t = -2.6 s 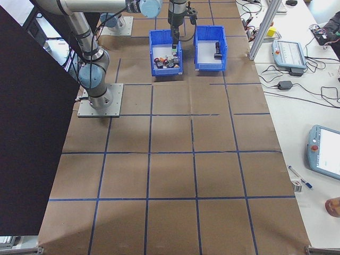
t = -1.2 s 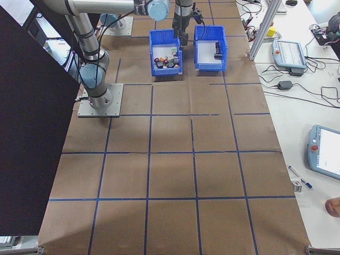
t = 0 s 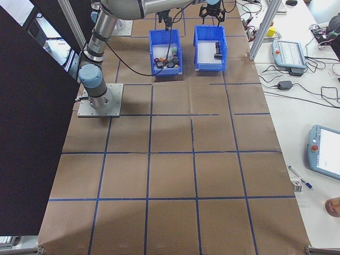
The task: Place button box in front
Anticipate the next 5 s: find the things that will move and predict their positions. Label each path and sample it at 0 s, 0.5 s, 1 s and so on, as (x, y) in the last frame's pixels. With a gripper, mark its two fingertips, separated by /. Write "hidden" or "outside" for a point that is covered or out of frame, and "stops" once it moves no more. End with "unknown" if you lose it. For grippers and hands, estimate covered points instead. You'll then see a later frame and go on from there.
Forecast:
blue bin with colored buttons: (166, 53) (166, 53) (166, 53) (166, 53) (166, 52) (170, 48) (175, 45) (188, 45) (200, 46) (211, 47) (211, 48)
blue bin with black parts: (210, 48) (210, 48) (210, 48) (210, 48) (212, 48) (219, 47) (223, 49) (217, 61) (212, 73) (203, 83) (185, 86)
robot's left gripper: (160, 25)/(166, 32) (148, 35)/(158, 40) (143, 42)/(155, 44) (149, 51)/(152, 51) (152, 52)/(152, 52) (155, 48)/(155, 48) (161, 41)/(161, 41) (174, 37)/(174, 37) (192, 42)/(192, 42) (197, 47)/(197, 47) (196, 48)/(198, 48)
robot's right gripper: (204, 23)/(218, 26) (201, 25)/(214, 27) (195, 31)/(207, 34) (190, 38)/(202, 40) (196, 42)/(196, 42) (201, 40)/(201, 40) (213, 42)/(213, 42) (215, 57)/(215, 57) (203, 69)/(204, 69) (183, 74)/(183, 74) (168, 78)/(168, 78)

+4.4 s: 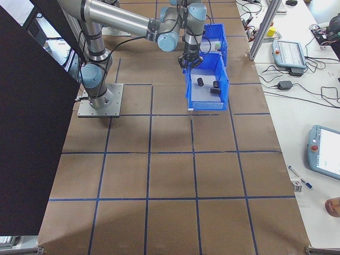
blue bin with black parts: (207, 82) (188, 86) (181, 86) (176, 86) (172, 85) (169, 78) (166, 72) (163, 65) (161, 60) (161, 59) (161, 57)
robot's left gripper: (196, 46)/(196, 46) (196, 48)/(199, 48) (195, 48)/(197, 48) (196, 48)/(198, 48) (191, 47)/(204, 46) (190, 42)/(203, 41) (180, 18)/(192, 21) outside/(180, 2) outside outside outside/(169, 1)
robot's right gripper: (187, 73)/(188, 73) (170, 77)/(170, 77) (164, 80)/(165, 80) (159, 80)/(160, 80) (156, 78)/(157, 78) (155, 72)/(156, 72) (152, 64)/(153, 64) (148, 58)/(149, 58) (146, 54)/(147, 54) (147, 50)/(148, 50) (140, 48)/(153, 48)

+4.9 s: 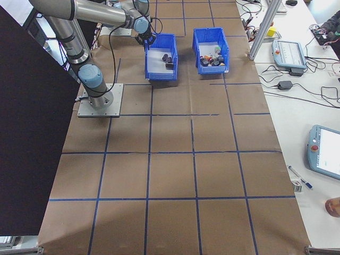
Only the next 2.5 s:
robot's right gripper: (140, 48)/(153, 48) (140, 46)/(153, 46) (144, 41)/(158, 41) (159, 43)/(170, 48) (169, 41)/(173, 51) (176, 39)/(176, 49)

